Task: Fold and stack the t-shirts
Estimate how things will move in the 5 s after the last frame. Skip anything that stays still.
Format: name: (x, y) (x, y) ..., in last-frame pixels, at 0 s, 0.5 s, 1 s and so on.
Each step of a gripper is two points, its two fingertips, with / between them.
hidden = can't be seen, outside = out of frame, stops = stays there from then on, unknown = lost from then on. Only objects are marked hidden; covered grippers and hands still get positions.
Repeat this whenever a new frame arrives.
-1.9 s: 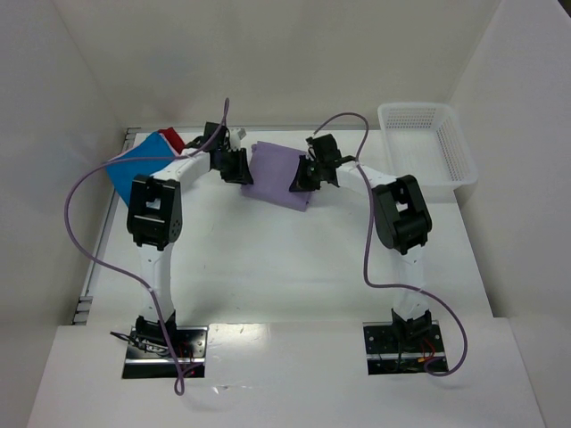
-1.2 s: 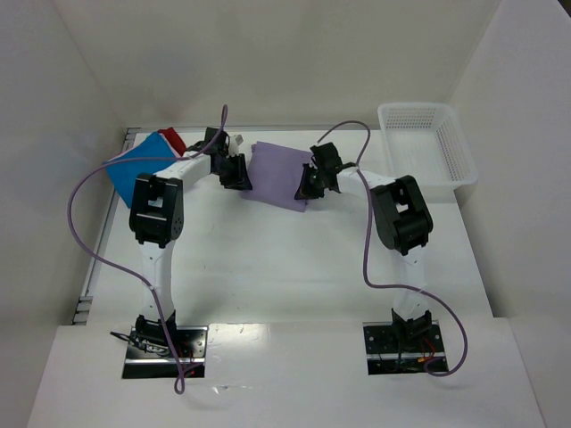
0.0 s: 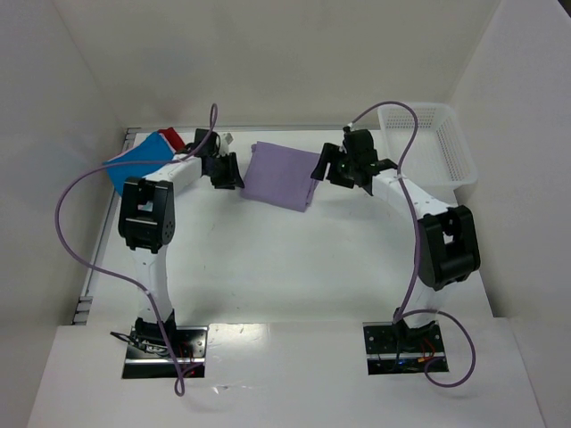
robot's left gripper: (235, 188)/(244, 186) (245, 193)/(251, 191) (253, 199)/(264, 197) (244, 186)/(266, 183) (238, 183)/(259, 178) (236, 167)/(256, 161) (242, 180)/(260, 172) (256, 176)/(273, 168) (258, 177)/(273, 165) (252, 184)/(268, 169) (258, 183)/(273, 168)
robot's right gripper: (312, 176)/(331, 181) (314, 180)/(333, 186) (315, 180)/(334, 186) (321, 168)/(341, 174) (319, 159)/(342, 164) (338, 158)/(362, 165) (328, 153)/(347, 158) (321, 154)/(338, 158) (314, 157)/(332, 161) stops

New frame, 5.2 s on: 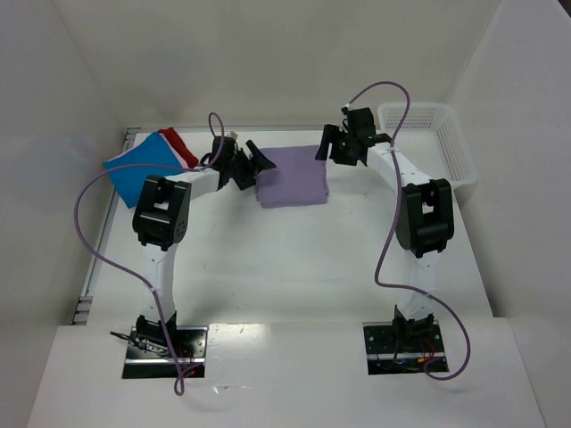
folded purple t-shirt: (291, 176) (291, 176) (288, 175) (267, 164) (236, 139) (212, 138) (201, 134) (186, 135) (171, 137) (159, 145) (152, 156)
robot's left gripper: (259, 182)/(275, 168) (265, 181)/(268, 178) (264, 178)/(264, 178) (242, 160)/(242, 160) (222, 122)/(222, 122) (194, 124)/(194, 124) (191, 116)/(191, 116) (170, 116)/(170, 116) (152, 112)/(152, 112) (134, 133)/(134, 133) (128, 160)/(128, 160)

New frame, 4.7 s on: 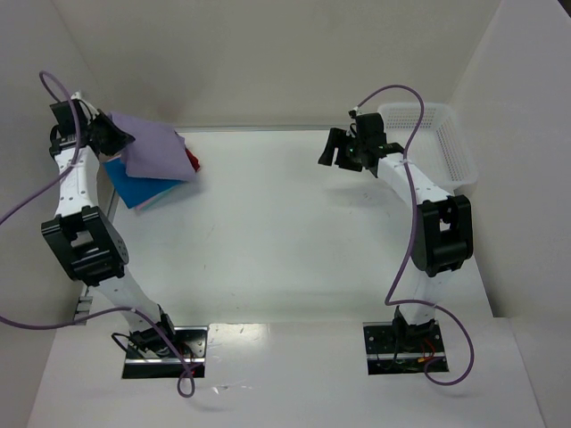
folded purple t-shirt: (153, 148) (151, 161) stops
robot's left gripper: (132, 138)/(132, 138) (127, 162)/(127, 162) (122, 176)/(131, 165) (119, 181)/(131, 166) (114, 165)/(122, 155) (116, 161)/(119, 156) (106, 171)/(119, 157) (109, 162)/(114, 156) (111, 156)/(114, 154) (90, 169)/(111, 158) (93, 153)/(121, 143)

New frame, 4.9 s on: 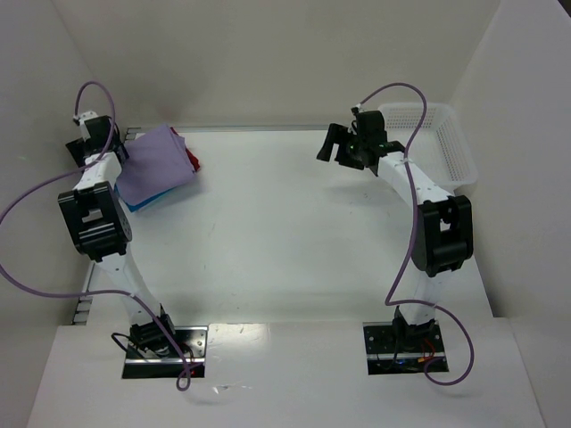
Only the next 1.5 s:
robot's left gripper: (86, 168)/(112, 156) (127, 148)/(154, 138) (144, 177)/(167, 167) (120, 128)/(149, 114)
robot's right gripper: (318, 157)/(340, 162) (316, 150)/(339, 155) (321, 154)/(346, 160) (335, 129)/(363, 136)

